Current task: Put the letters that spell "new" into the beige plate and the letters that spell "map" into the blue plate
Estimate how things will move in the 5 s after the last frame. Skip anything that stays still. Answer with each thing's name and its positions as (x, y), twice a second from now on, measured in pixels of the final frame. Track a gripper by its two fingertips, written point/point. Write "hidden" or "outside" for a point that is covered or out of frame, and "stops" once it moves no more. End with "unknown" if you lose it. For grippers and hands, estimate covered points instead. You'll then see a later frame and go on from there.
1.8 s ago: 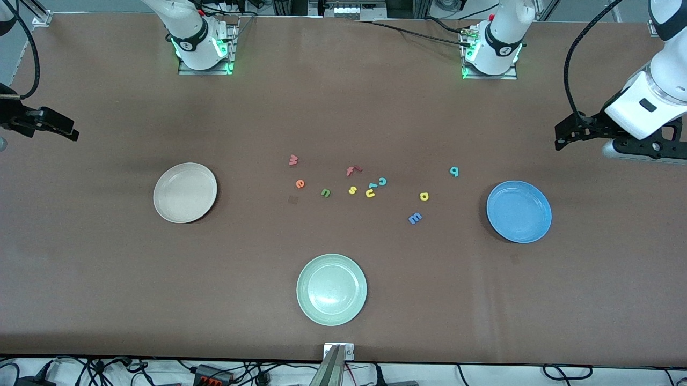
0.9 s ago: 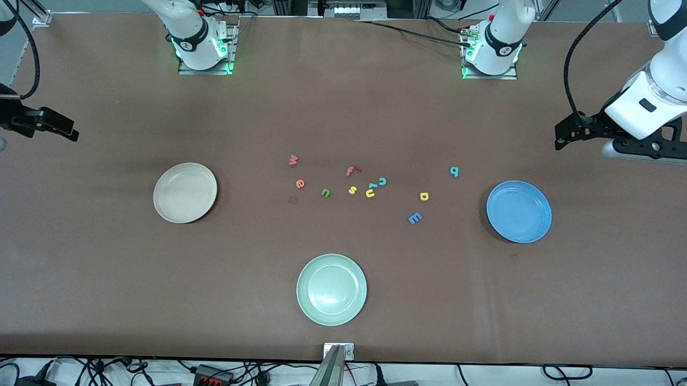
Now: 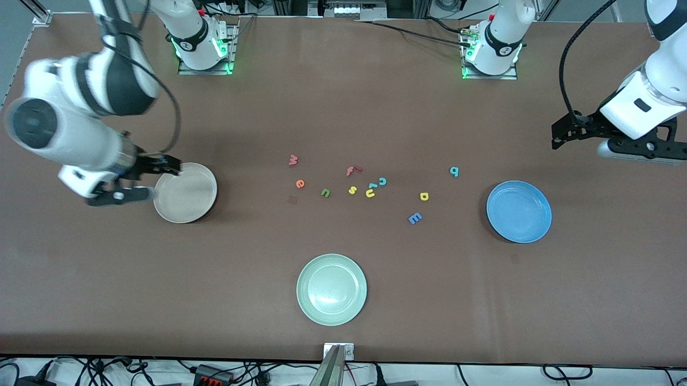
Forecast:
robot's left gripper: (555, 146)/(598, 150) (506, 151)/(543, 160) (435, 184)/(466, 197) (410, 208)/(434, 226) (404, 208)/(425, 225) (410, 215)/(418, 222) (425, 212)/(431, 218) (501, 200)/(509, 205) (513, 201)/(520, 205) (494, 195)/(517, 207) (439, 188)/(468, 193)
robot's right gripper: (138, 176)/(174, 172) (222, 187)/(253, 181) (264, 196)/(291, 189) (284, 190)/(306, 184) (285, 189)/(304, 185) (288, 187)/(306, 183) (292, 186)/(304, 183) (293, 186)/(303, 183) (289, 189)/(297, 187) (197, 197)/(206, 196) (187, 184)/(195, 183)

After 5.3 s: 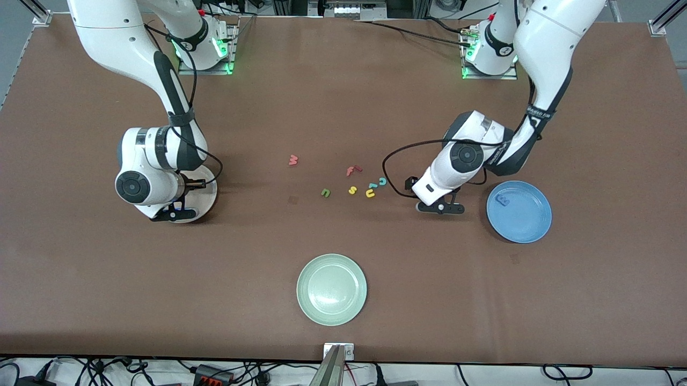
robot's left gripper: (413, 189)/(441, 191) (418, 195)/(434, 197) (423, 197)/(431, 198) (468, 194)/(477, 194) (521, 205)/(530, 207) (513, 203)/(530, 206) (462, 182)/(491, 185) (435, 165)/(462, 170) (447, 168)/(465, 173) (448, 170)/(462, 174) (455, 175)/(462, 177)
robot's right gripper: (186, 186)/(197, 185) (212, 197)/(242, 195) (272, 191)/(294, 196) (308, 189)/(328, 197) (317, 192)/(333, 200) (319, 191)/(334, 200) (320, 190)/(334, 198) (324, 192)/(332, 197) (321, 193)/(328, 197) (261, 197)/(269, 200) (200, 185)/(208, 186)

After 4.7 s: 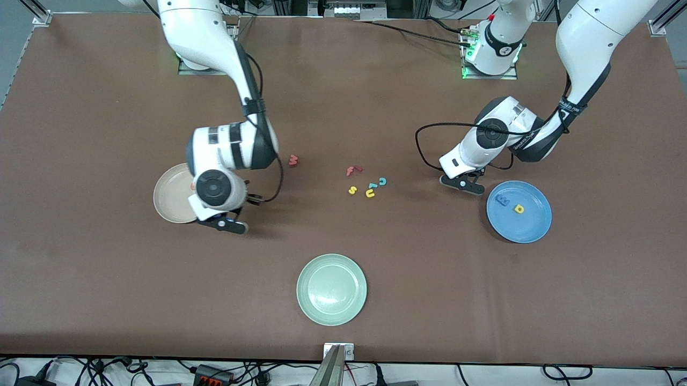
robot's left gripper: (452, 172)/(459, 174) (467, 183)/(476, 185) (515, 210)/(524, 212) (506, 215)/(521, 220) (525, 218)/(558, 227) (554, 204)/(594, 211) (576, 185)/(618, 189) (579, 155)/(622, 158) (571, 160)/(612, 163) (570, 149)/(613, 153) (568, 148)/(611, 152)
robot's right gripper: (237, 195)/(245, 198) (185, 179)/(193, 180) (168, 182)/(176, 183) (168, 186)/(187, 188) (222, 187)/(250, 185) (277, 172)/(305, 171) (279, 166)/(305, 167) (286, 160)/(308, 163) (290, 159)/(306, 161) (292, 161)/(300, 162) (267, 175)/(275, 176)

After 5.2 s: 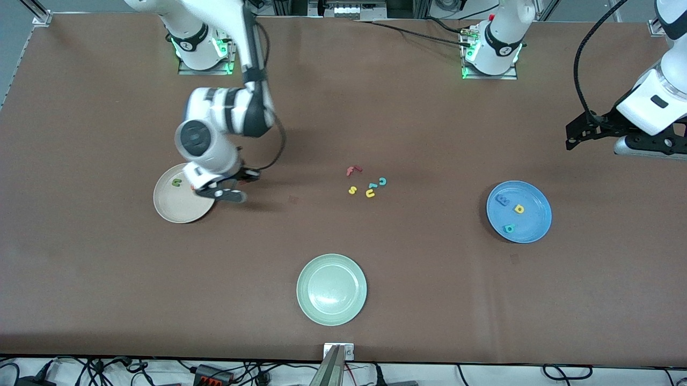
robot's right gripper: (238, 178)/(246, 180) (177, 184)/(185, 185) (176, 193)/(184, 194) (177, 193)/(191, 194) (157, 196)/(186, 199) (150, 213)/(179, 216) (146, 217)/(177, 219) (68, 205)/(106, 207) (27, 174)/(67, 178) (18, 156)/(61, 159) (33, 138)/(74, 141)

